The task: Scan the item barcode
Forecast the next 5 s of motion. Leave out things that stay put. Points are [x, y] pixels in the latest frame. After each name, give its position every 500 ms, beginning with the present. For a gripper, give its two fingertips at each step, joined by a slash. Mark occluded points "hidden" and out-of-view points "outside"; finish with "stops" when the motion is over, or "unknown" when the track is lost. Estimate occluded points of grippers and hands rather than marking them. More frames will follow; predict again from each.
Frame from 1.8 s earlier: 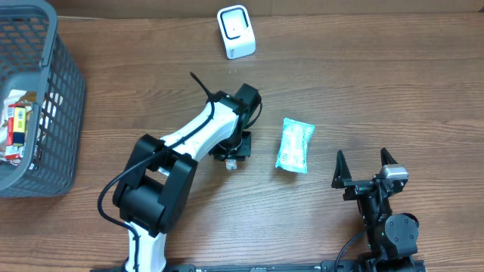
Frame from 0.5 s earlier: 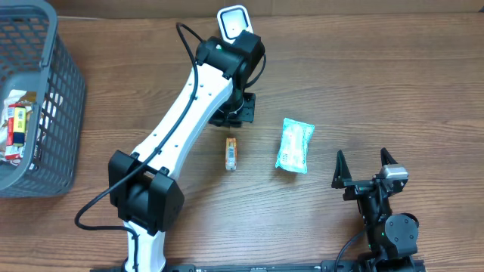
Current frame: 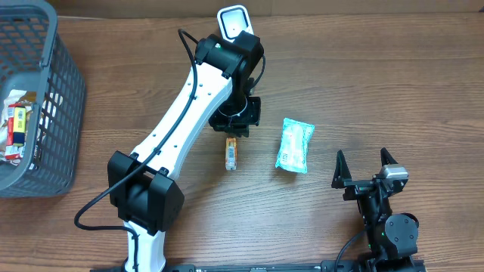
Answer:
teal packet: [295, 145] [295, 145] [295, 145] [294, 147] [292, 147] [286, 139] [273, 135] [284, 147] [274, 151] [266, 153] [266, 154]
green-lidded jar: hidden hidden hidden hidden [293, 153] [293, 153] [296, 154] [305, 156] stops
robot's left gripper: [245, 136]/[245, 136] [262, 133]/[282, 133] [276, 138]/[303, 142] [274, 147]/[303, 152] [283, 149]/[294, 151] [281, 141]/[287, 142] [262, 140]/[269, 141] [278, 151]/[287, 152] [261, 147]/[287, 150] [265, 147]/[284, 150] [265, 152]/[268, 152]

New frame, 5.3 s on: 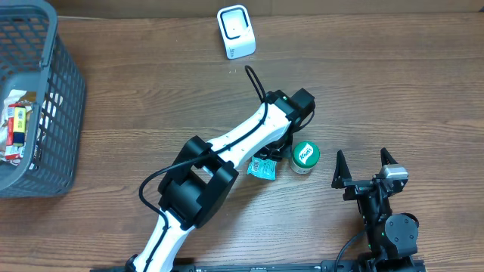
teal packet: [265, 154] [266, 154] [266, 154] [264, 155] [264, 156] [265, 162] [267, 165] stops
robot's left gripper: [262, 157]/[269, 158] [261, 159]/[271, 160] [265, 159]/[268, 160] [258, 149]/[273, 150] [247, 139]/[257, 139] [258, 152]/[263, 153] [249, 138]/[250, 138] [254, 161]/[254, 162] [262, 164]/[262, 164] [225, 128]/[237, 128] [212, 127]/[230, 127]

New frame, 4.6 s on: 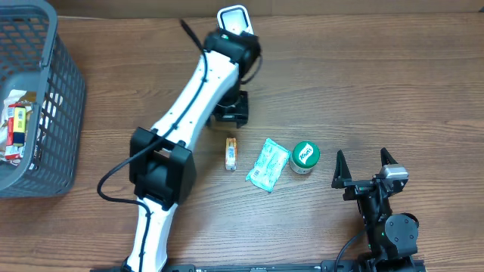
beige printed snack pouch: [17, 127] [17, 127] [17, 127] [17, 127] [17, 127] [17, 127] [17, 127] [18, 127] [18, 126] [17, 122] [17, 97]
red stick packet: [11, 131] [11, 131] [11, 131] [11, 131] [11, 131] [11, 131] [12, 131] [12, 131] [13, 130] [13, 125] [14, 103]
yellow highlighter: [20, 125] [20, 125] [20, 125] [20, 125] [20, 125] [20, 125] [20, 125] [20, 124] [20, 123] [17, 118] [11, 87]
robot's left gripper: [212, 127]/[234, 127] [209, 124]/[226, 124] [59, 47]/[91, 32] outside outside outside/[30, 116] [7, 136]/[43, 132] [15, 139]/[46, 135] [34, 136]/[38, 136] [30, 128]/[34, 126] [18, 86]/[23, 84]

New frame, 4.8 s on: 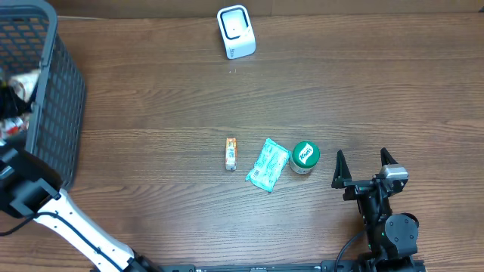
beige printed snack pouch: [11, 106] [27, 85] [44, 64] [95, 70] [182, 115] [185, 133] [185, 143] stops
red stick packet: [7, 110] [24, 91] [41, 72] [92, 77] [178, 117] [183, 134] [185, 144] stops
yellow highlighter: [6, 97] [18, 72] [29, 48] [36, 33] hidden hidden hidden hidden [185, 119] stops
robot's left gripper: [21, 107]/[25, 106] [13, 60]/[18, 58] outside [114, 76]/[120, 74] [180, 121]/[184, 120] [185, 145]/[189, 144] [181, 149]/[199, 146] [177, 128]/[197, 126] [123, 88]/[150, 81] [84, 95]/[117, 85] [80, 94]/[121, 85]

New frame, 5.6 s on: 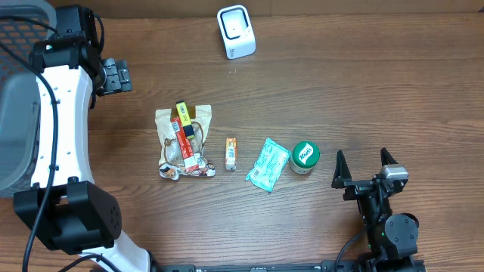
robot's right gripper: [341, 153]/[381, 150] [338, 155]/[375, 152] [368, 136]/[416, 132] [335, 81]/[373, 80] [285, 82]/[310, 93] [305, 115]/[337, 126] [281, 132]/[316, 137] [233, 134]/[263, 134] [257, 148]/[295, 147] [293, 135]/[332, 143] [292, 148]/[329, 154]

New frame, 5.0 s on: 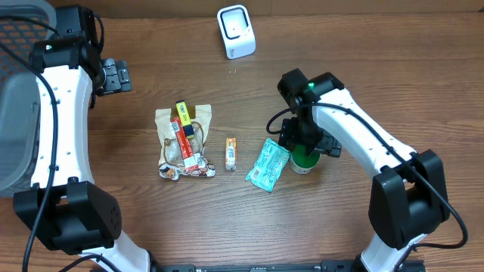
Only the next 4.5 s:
green-lidded jar: [305, 157] [306, 158] [307, 158] [309, 149] [311, 144] stops
robot's right gripper: [292, 148]/[329, 154] [293, 154]/[326, 159] [294, 160]/[321, 165] [296, 146]/[317, 152] [293, 142]/[326, 152] [298, 145]/[323, 151] [295, 144]/[324, 149] [296, 144]/[324, 148] [298, 148]/[322, 151] [299, 148]/[322, 152]

